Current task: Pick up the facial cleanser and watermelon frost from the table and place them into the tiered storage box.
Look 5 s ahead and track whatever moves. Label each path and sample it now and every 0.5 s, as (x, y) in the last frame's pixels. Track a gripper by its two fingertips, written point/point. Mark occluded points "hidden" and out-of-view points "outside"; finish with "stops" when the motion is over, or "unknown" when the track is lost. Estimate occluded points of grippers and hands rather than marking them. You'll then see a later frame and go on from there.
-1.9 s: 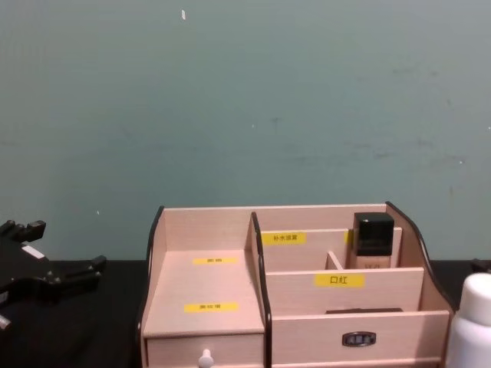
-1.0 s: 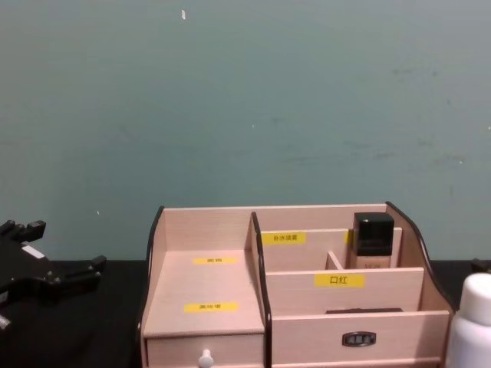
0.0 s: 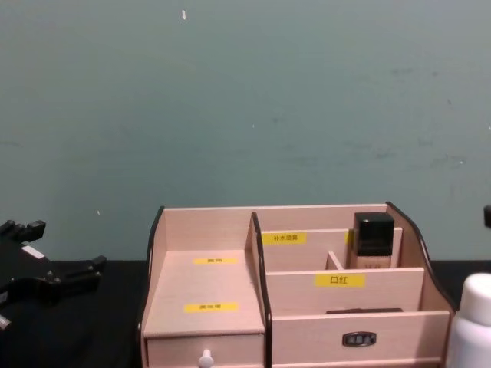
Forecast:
white spray bottle: (476, 362) (476, 362) (476, 362) (476, 362) (476, 362) (476, 362) (476, 362) (476, 362) (476, 360) (469, 308) (404, 209)
robot's right gripper: outside outside outside outside (458, 360)/outside (437, 353)/(487, 309) (439, 351)/(485, 311) (446, 343)/(477, 316) (447, 337)/(478, 311) (436, 282)/(466, 252) (358, 179)/(391, 152)

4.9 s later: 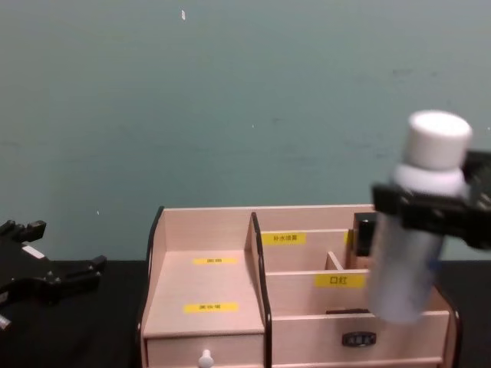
white spray bottle: (418, 217) (346, 175) (329, 180) (317, 190) (312, 208) (307, 226) (302, 236) (298, 244) (301, 246) (306, 247) (306, 247)
robot's right gripper: (377, 192)/(410, 164) (311, 154)/(345, 131) (297, 160)/(329, 140) (286, 165)/(318, 146) (284, 174)/(315, 156) (283, 204)/(313, 185) (287, 224)/(316, 205) (285, 232)/(317, 210) (282, 217)/(331, 187) (290, 199)/(342, 162) (345, 281)/(406, 229)

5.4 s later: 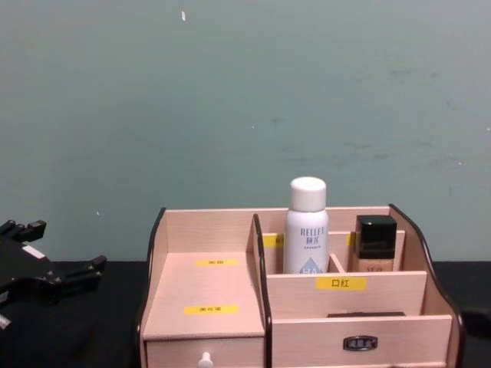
cream jar with blue lid: hidden hidden hidden hidden hidden hidden hidden hidden hidden (279, 324) (246, 289)
robot's right gripper: outside/(471, 321) outside outside outside outside outside outside outside outside (277, 328)/(329, 291) (211, 261)/(264, 232)

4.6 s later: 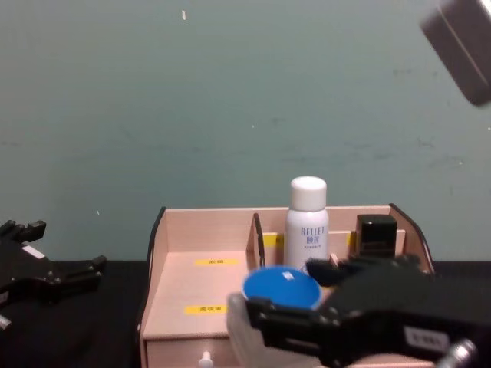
cream jar with blue lid: (279, 324) (238, 280) (221, 264) (220, 266) (219, 268) (220, 274) stops
robot's right gripper: (259, 310)/(311, 273) (206, 254)/(258, 227) (196, 241)/(245, 219) (199, 251)/(245, 230) (198, 252)/(244, 231) (196, 253)/(246, 230) (189, 252)/(255, 222) (226, 186)/(295, 146) (354, 128)/(429, 89) (447, 172)/outside (453, 235)/outside

